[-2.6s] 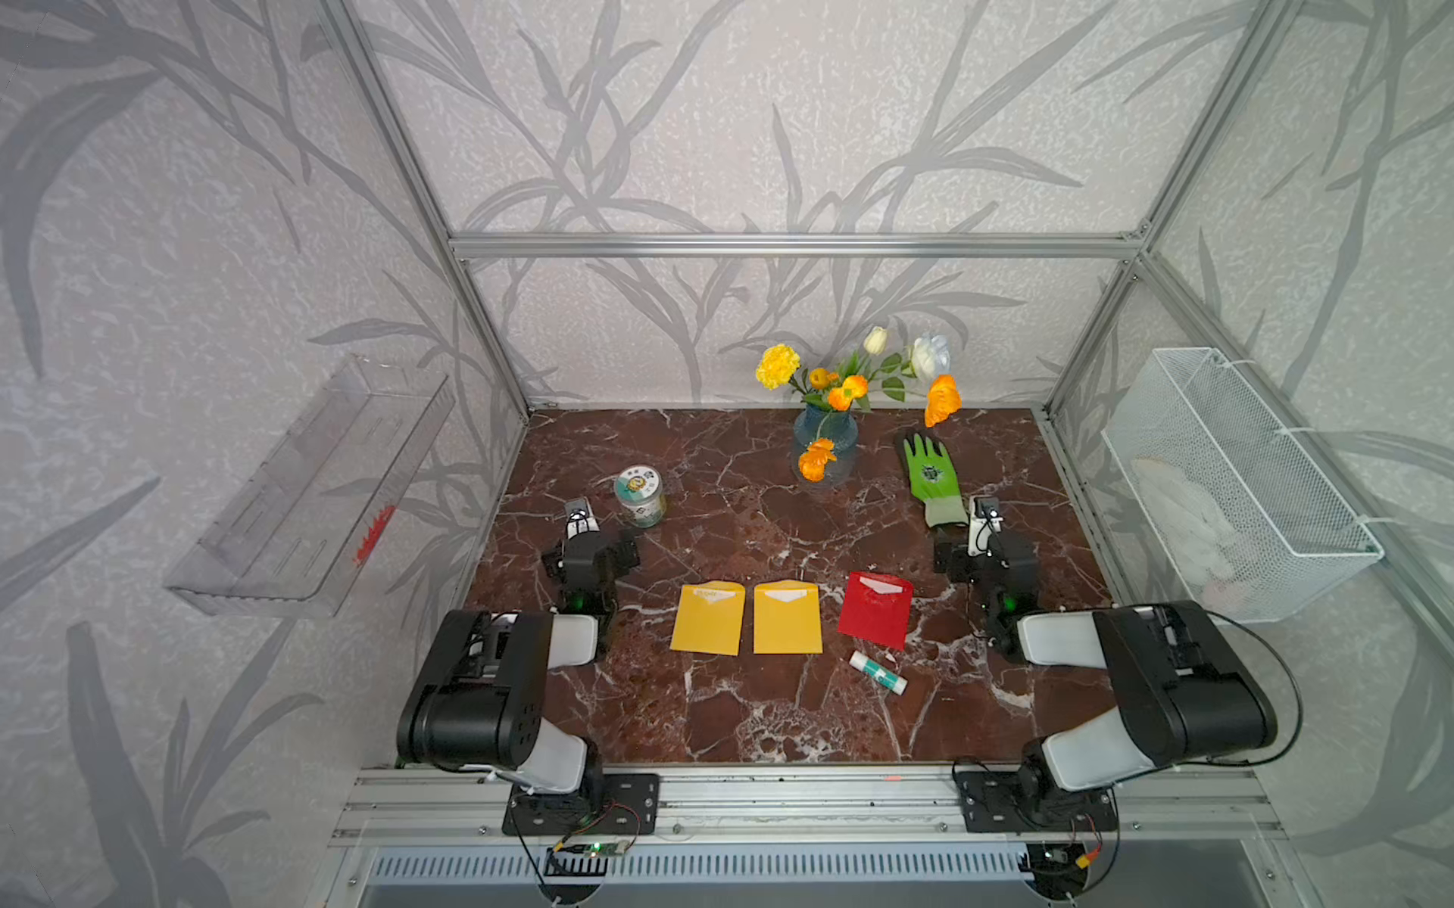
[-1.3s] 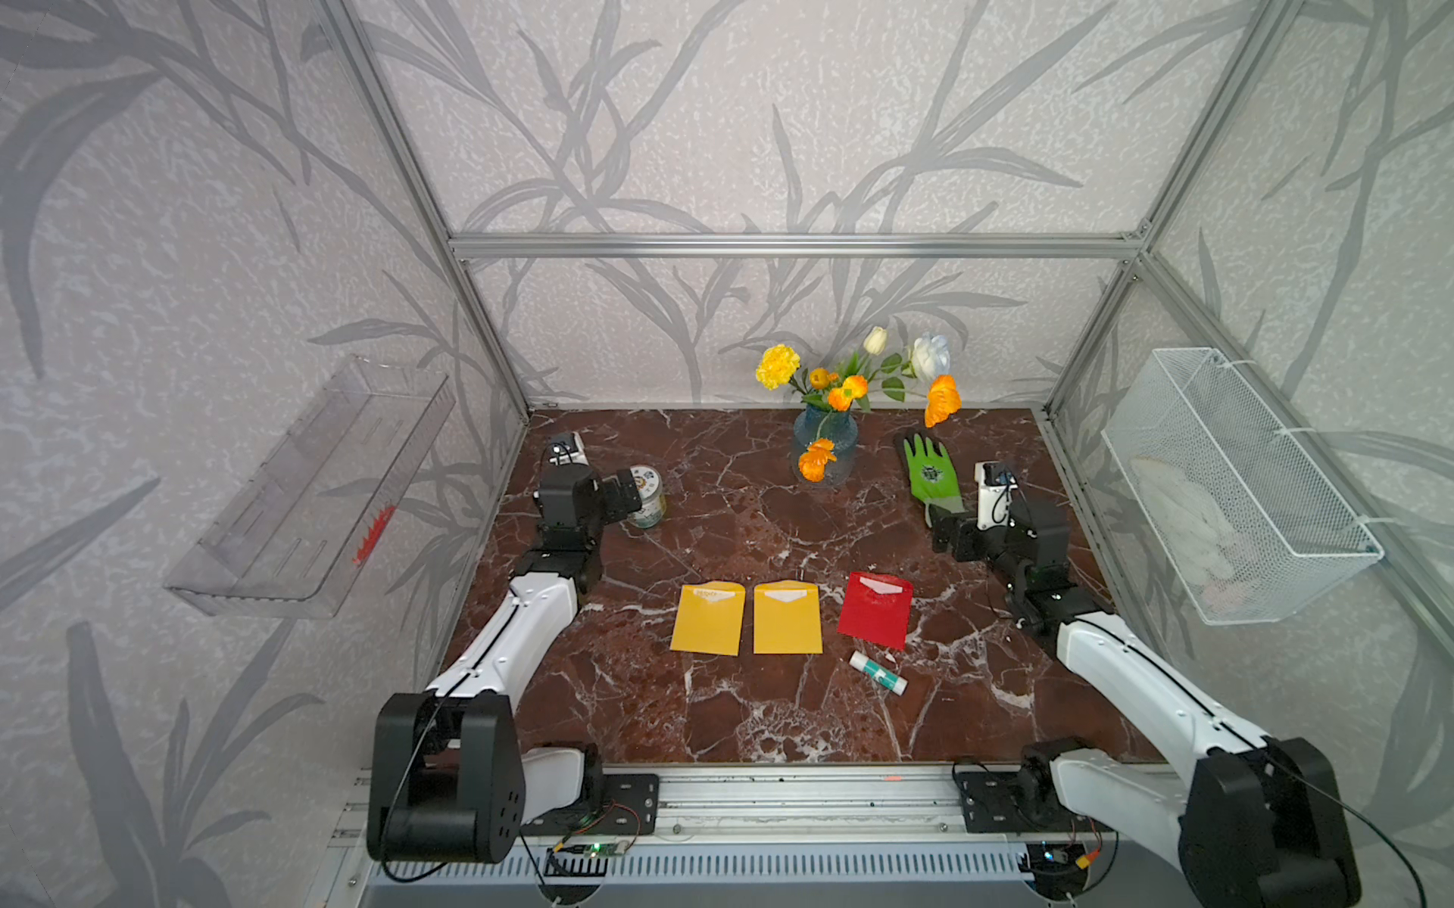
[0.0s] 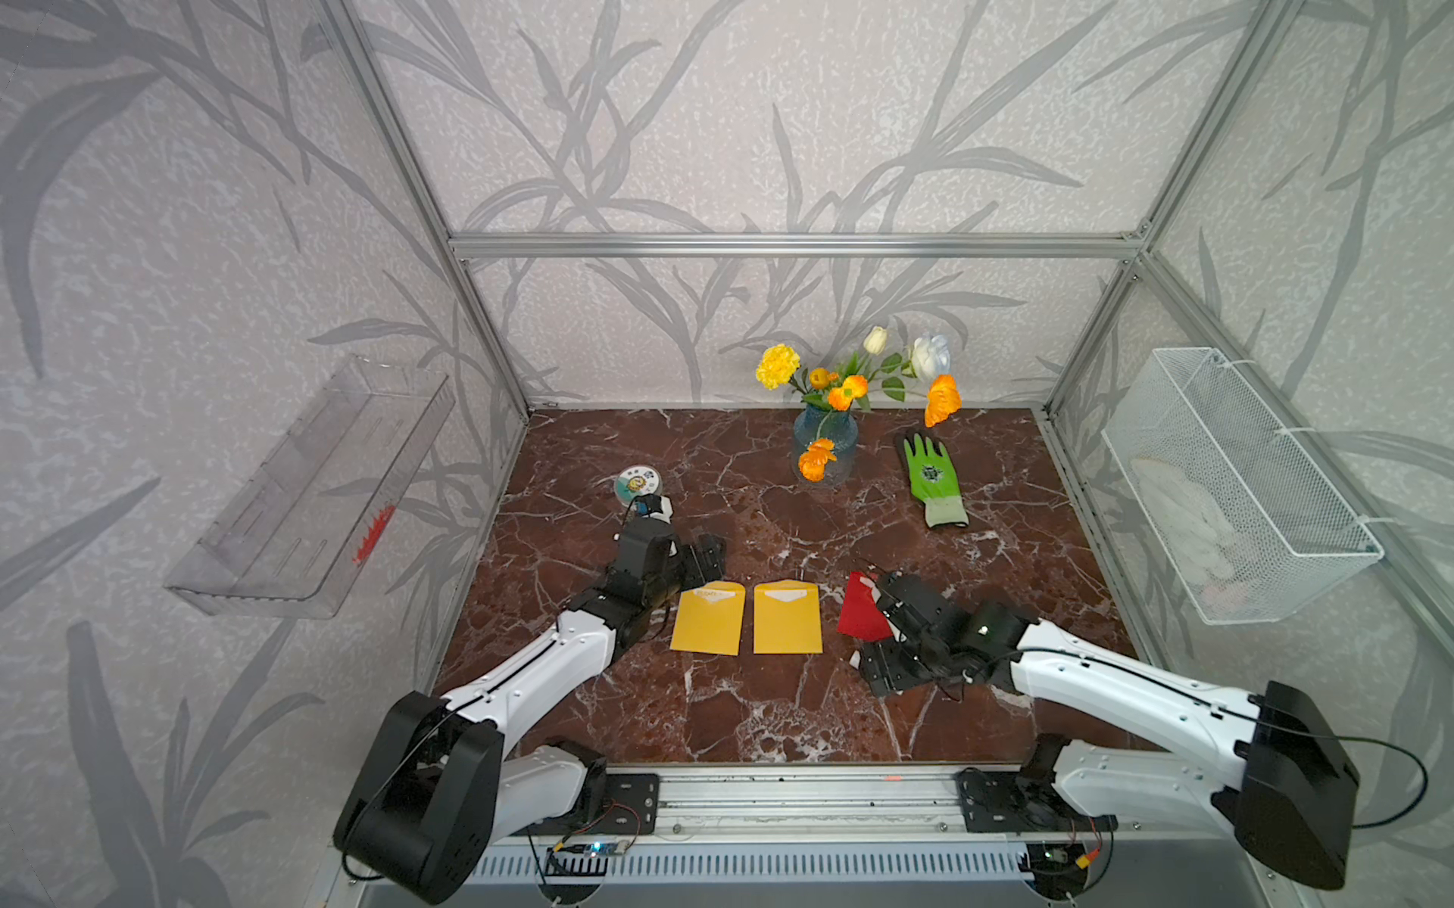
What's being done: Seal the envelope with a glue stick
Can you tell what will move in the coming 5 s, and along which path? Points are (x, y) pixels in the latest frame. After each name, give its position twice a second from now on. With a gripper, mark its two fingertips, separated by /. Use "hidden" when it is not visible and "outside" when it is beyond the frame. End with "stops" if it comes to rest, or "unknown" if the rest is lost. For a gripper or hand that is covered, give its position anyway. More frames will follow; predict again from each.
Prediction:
green and white glue stick: (877, 672) hidden hidden hidden (874, 672) (873, 672) (874, 663) (862, 610) (854, 573) (843, 561) (842, 564)
white glue stick cap: (859, 661) hidden hidden hidden (854, 664) (854, 671) (859, 675) (855, 623) (848, 589) (835, 582) (832, 586)
robot's left gripper: (674, 557)/(722, 544) (678, 559)/(726, 544) (683, 570)/(731, 556) (684, 574)/(731, 558) (682, 579)/(730, 563) (674, 583)/(723, 566) (676, 583)/(725, 567) (730, 568)/(773, 561) (826, 576)/(850, 585) (849, 581)/(854, 584) (845, 588)/(850, 593)
robot's right gripper: (862, 672)/(912, 657) (880, 647)/(918, 686) (851, 636)/(881, 680) (852, 652)/(883, 693) (873, 654)/(900, 695) (880, 662)/(894, 686) (879, 651)/(888, 662) (869, 573)/(879, 579) (851, 541)/(859, 543) (843, 537)/(849, 538) (839, 536)/(854, 540)

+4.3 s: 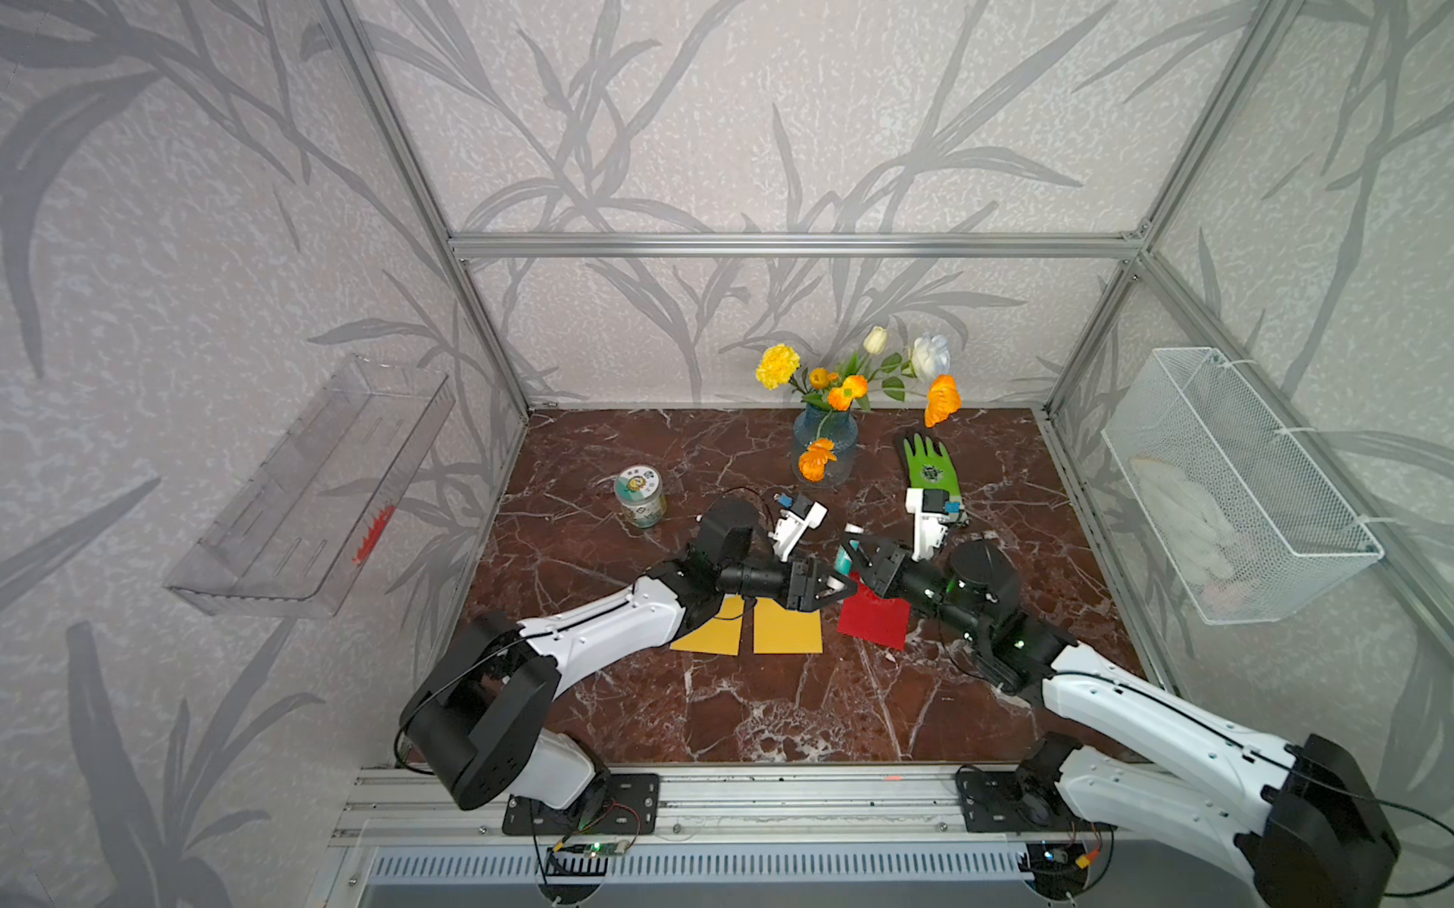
robot's right gripper: (843, 537)/(849, 538) (843, 536)/(860, 540) (827, 547)/(837, 549) (830, 545)/(836, 548) (836, 539)/(842, 543) (831, 542)/(837, 547) (830, 545)/(835, 549) (832, 542)/(838, 547) (834, 544)/(840, 550) (841, 546)/(848, 553) (875, 532)/(881, 539)

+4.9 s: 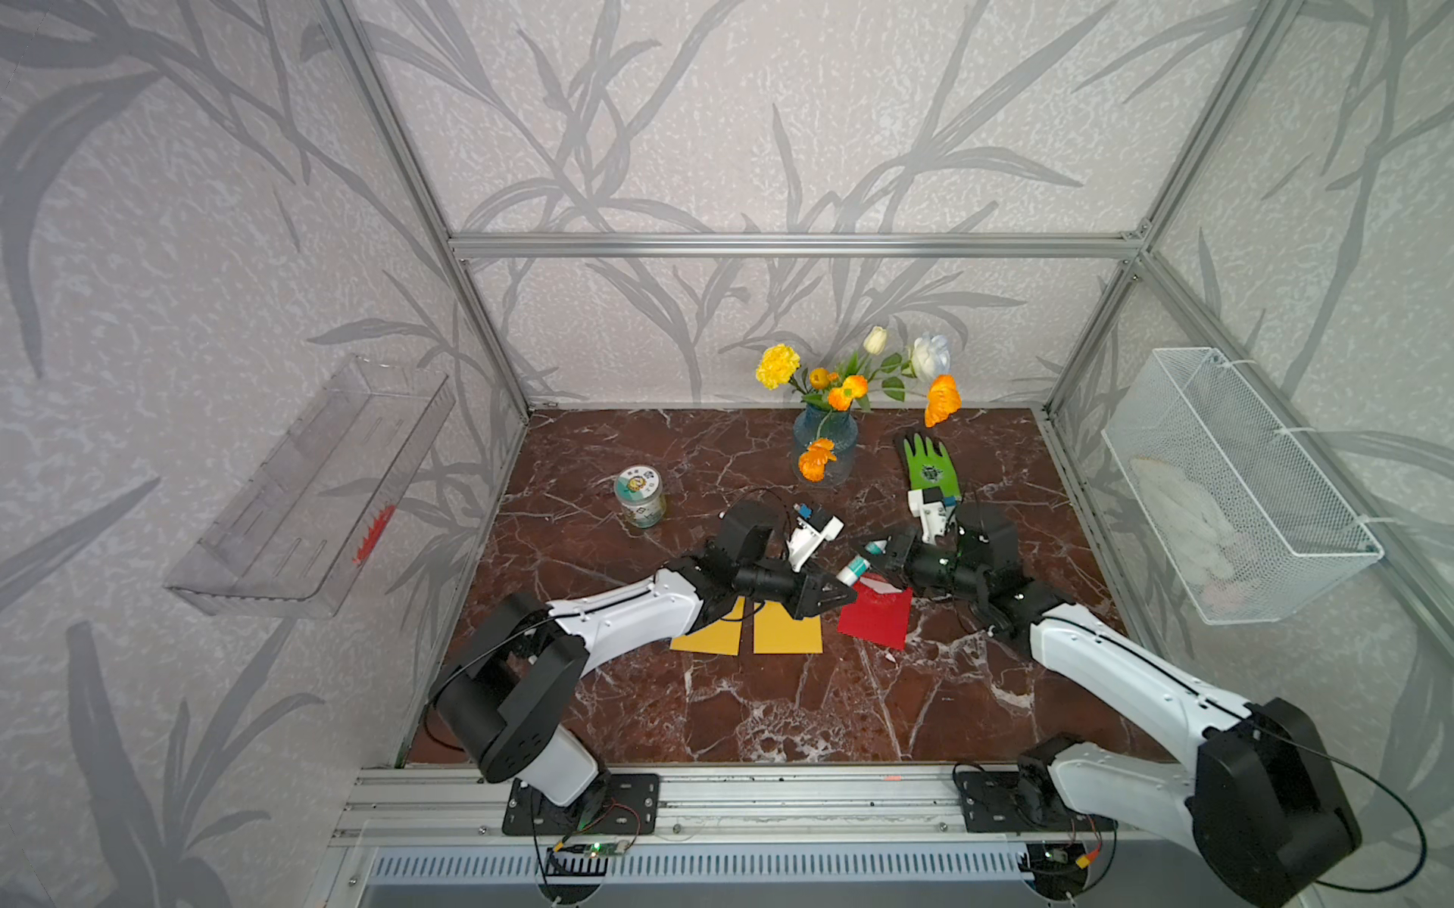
green and white glue stick: (861, 563) (909, 547) (884, 563) (883, 564) (882, 565) (881, 565) (916, 547) (934, 550) (936, 564) (936, 573) (936, 578)
white glue stick cap: (832, 590) hidden hidden hidden hidden hidden hidden hidden (829, 556) stops
robot's left gripper: (847, 591)/(852, 596) (837, 608)/(848, 617) (854, 555)/(877, 578) (864, 573)/(875, 585) (867, 582)/(874, 589) (867, 582)/(872, 587) (862, 575)/(866, 579) (849, 597)/(854, 600) (837, 549)/(843, 554) (827, 548)/(836, 555) (821, 551)/(842, 567)
robot's right gripper: (857, 541)/(862, 548) (906, 528)/(911, 537) (875, 545)/(881, 553) (874, 546)/(880, 553) (872, 545)/(878, 553) (881, 548)/(886, 558) (887, 534)/(891, 544) (938, 534)/(944, 544) (937, 540)/(943, 550) (934, 559)/(940, 568) (934, 561)/(940, 570)

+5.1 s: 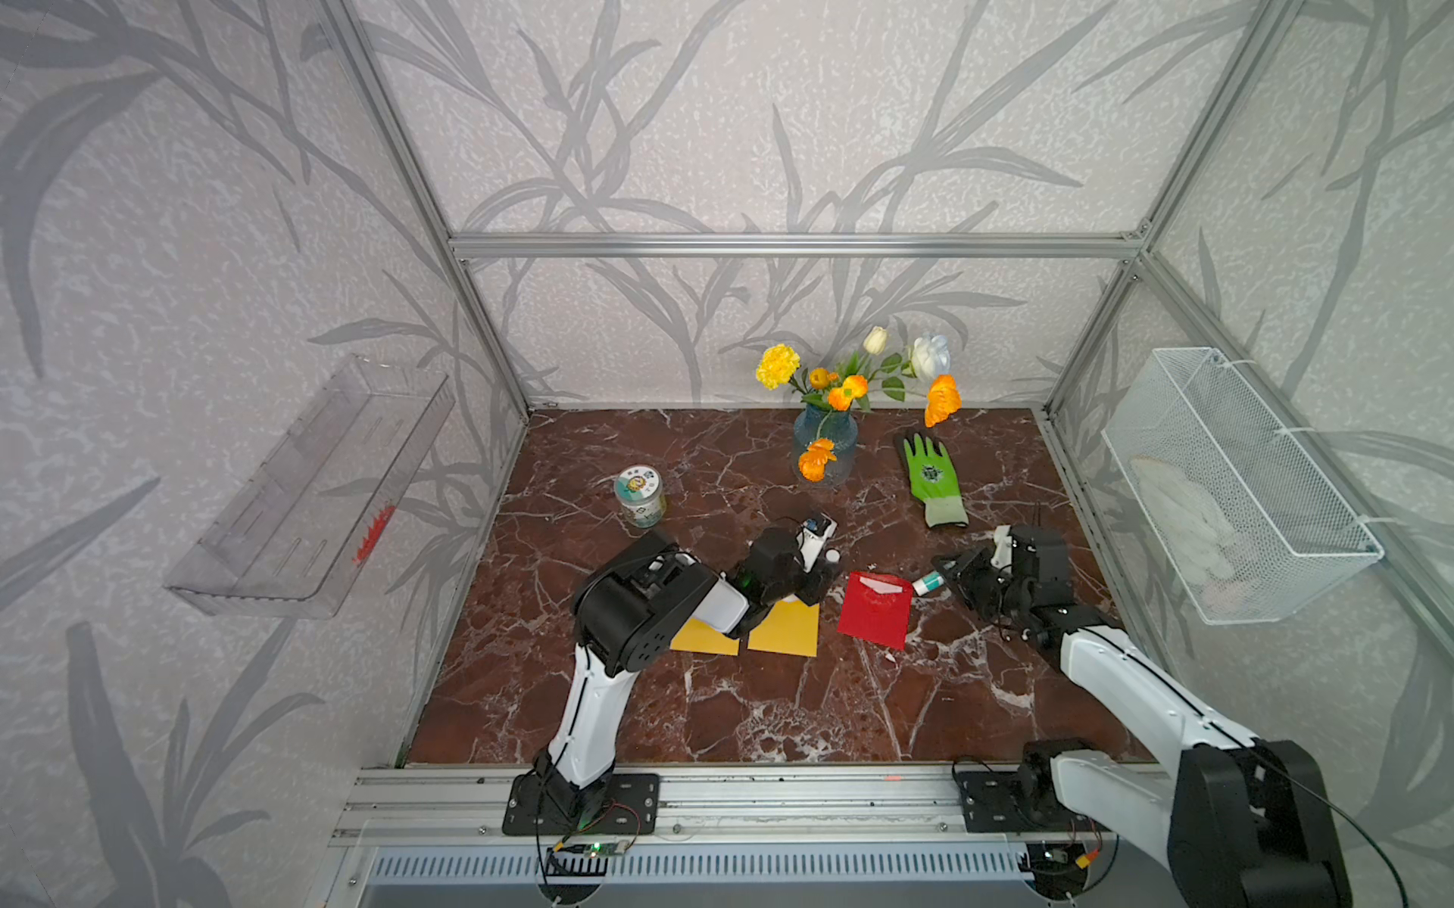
green and white glue stick: (936, 579) (920, 573) (898, 567) (871, 562) (858, 561) (857, 563) (853, 574) stops
robot's left gripper: (819, 550)/(842, 568) (824, 519)/(851, 536) (835, 533)/(862, 552) (854, 561)/(873, 575) (861, 569)/(867, 573) (857, 577)/(862, 581) (853, 586)/(859, 591) stops
robot's right gripper: (934, 561)/(940, 570) (931, 562)/(938, 570) (888, 550)/(897, 556) (857, 544)/(864, 549) (844, 542)/(855, 550) (854, 533)/(870, 545) (848, 542)/(860, 550) stops

